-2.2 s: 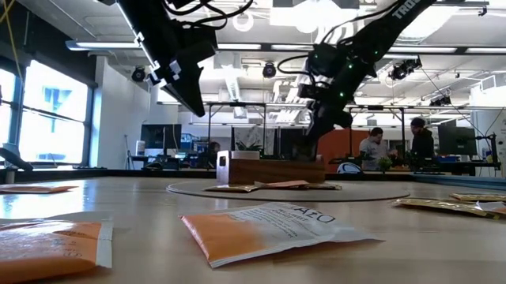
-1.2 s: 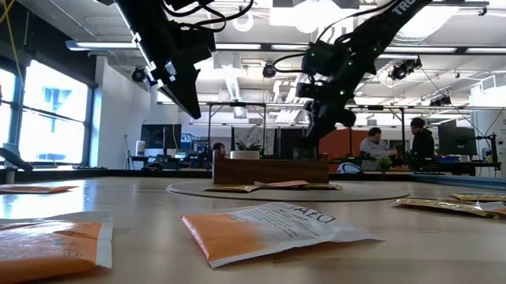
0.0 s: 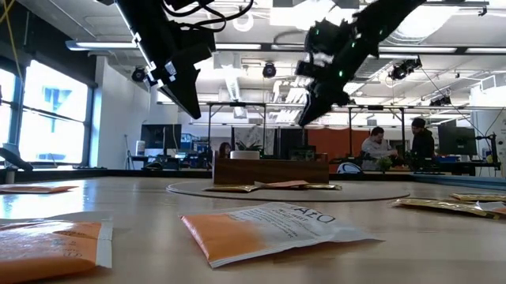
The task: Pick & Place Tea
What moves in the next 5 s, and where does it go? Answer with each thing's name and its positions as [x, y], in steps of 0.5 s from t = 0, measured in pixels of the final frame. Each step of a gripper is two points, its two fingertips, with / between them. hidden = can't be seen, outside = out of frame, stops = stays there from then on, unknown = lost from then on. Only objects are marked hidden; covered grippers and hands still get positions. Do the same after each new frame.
orange and white tea packet: [282, 185] [282, 185] [282, 185] [282, 185] [280, 184] [275, 179] [268, 123] [263, 137] [261, 148] [263, 154] [265, 160]
robot's left gripper: [200, 117]/[200, 117] [202, 116]/[202, 116] [216, 109]/[216, 109] [215, 109]/[215, 109] [209, 113]/[209, 113] [209, 113]/[209, 113] [208, 113]/[208, 113] [206, 114]/[206, 114] stops
robot's right gripper: [302, 126]/[301, 124] [314, 128]/[307, 127] [283, 133]/[281, 129] [255, 184]/[255, 177] [259, 187]/[259, 182] [257, 183]/[257, 182] [258, 101]/[258, 101] [253, 117]/[253, 117] [254, 130]/[254, 130] [262, 135]/[263, 135] [275, 119]/[277, 118]

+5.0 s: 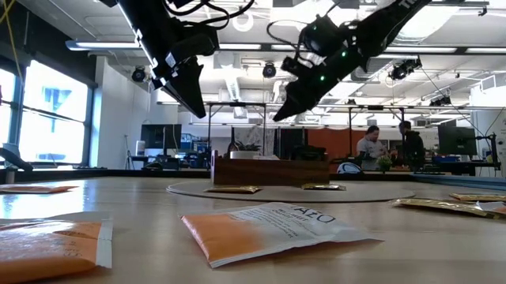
orange and white tea packet: [270, 231] [270, 231] [270, 231] [270, 231] [270, 231] [270, 231] [270, 231] [277, 230] [289, 227] [293, 228] [298, 210]
robot's left gripper: [204, 116]/[204, 116] [204, 116]/[204, 116] [213, 111]/[213, 111] [218, 106]/[218, 106] [215, 93]/[215, 93] [194, 139]/[194, 139] [192, 164]/[192, 164] [208, 206]/[208, 206] [227, 207]/[227, 207] [229, 218]/[229, 218] [255, 181]/[255, 181]
robot's right gripper: [275, 119]/[277, 118] [320, 101]/[314, 103] [461, 96]/[417, 108] outside [370, 129]/[352, 129] [330, 129]/[321, 144] [319, 204]/[308, 208] [315, 204]/[304, 211] [324, 208]/[314, 217] [335, 217]/[329, 222] [323, 206]/[323, 207]

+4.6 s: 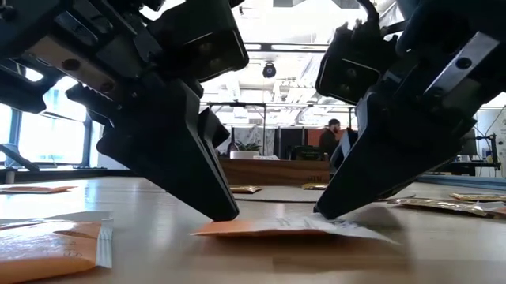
orange and white tea packet: [294, 228] [299, 205] [294, 182] [281, 155] [281, 124] [274, 129] [274, 144] [272, 151] [270, 155] stops
robot's left gripper: [232, 216]/[232, 216] [260, 154]/[260, 154] [256, 124]/[256, 124] [230, 76]/[230, 76] [226, 63]/[226, 63] [223, 65]/[223, 65] [204, 84]/[204, 84] [192, 94]/[192, 94] [188, 96]/[188, 96] [185, 99]/[185, 99] [184, 100]/[184, 100]
robot's right gripper: [329, 218]/[326, 220] [318, 180]/[318, 180] [317, 145]/[317, 145] [287, 133]/[287, 133] [294, 111]/[294, 111] [282, 107]/[282, 107] [276, 129]/[276, 129] [270, 136]/[270, 136] [268, 138]/[262, 134] [259, 131]/[258, 129] [265, 158]/[265, 158]

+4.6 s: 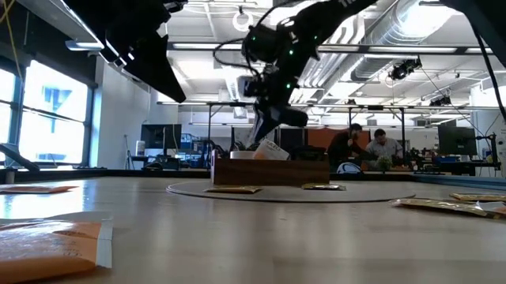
orange and white tea packet: [51, 247] [51, 247] [51, 247] [51, 247] [51, 247] [51, 247] [51, 247] [48, 246] [59, 232] [201, 128] [269, 36]
robot's left gripper: [185, 99]/[185, 99] [184, 100]/[184, 100] [146, 88]/[146, 88] [73, 107]/[74, 107] [138, 75]/[132, 54] [118, 181]/[105, 160] [115, 217]/[92, 208] [78, 264]/[51, 268] [76, 257]/[75, 258] [261, 58]/[261, 58] outside
robot's right gripper: [257, 137]/[256, 137] [265, 154]/[264, 153] [269, 91]/[269, 91] [291, 113]/[291, 113] [284, 98]/[284, 98] [292, 70]/[287, 68] [295, 84]/[291, 81] [295, 84]/[291, 81] [295, 83]/[291, 81] [305, 46]/[295, 47] [325, 17]/[296, 32]

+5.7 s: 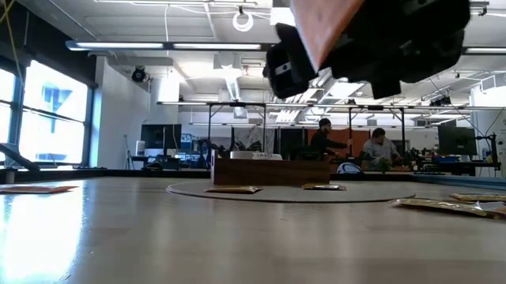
orange and white tea packet: [324, 17] [315, 14] [306, 9] [304, 6] [306, 9] [326, 7] [360, 12] [338, 26] [297, 48] [264, 89] [269, 133]
robot's right gripper: outside/[282, 25] outside outside outside/[299, 2] outside/[284, 11] outside outside outside [294, 10]/[292, 11] [236, 75]/[236, 76] [255, 135]/[255, 136]

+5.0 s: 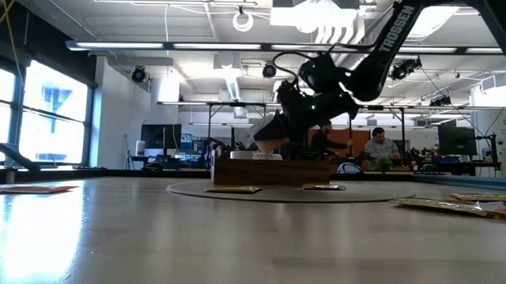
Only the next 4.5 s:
orange and white tea packet: [269, 133] [266, 145] [267, 159] stops
robot's left gripper: outside outside outside [184, 24]/[185, 24] [58, 119]/[57, 120] [0, 130]/outside [36, 93]/[33, 94] [22, 155]/[27, 150] [4, 182]/[17, 185] [3, 193]/[5, 194]
robot's right gripper: [255, 135]/[255, 136] [254, 141]/[255, 142] [253, 127]/[256, 128] [280, 91]/[279, 92] [332, 79]/[326, 82] [337, 78]/[329, 78] [330, 84]/[323, 83] [327, 79]/[321, 79] [319, 68]/[314, 69] [323, 68]/[316, 69]

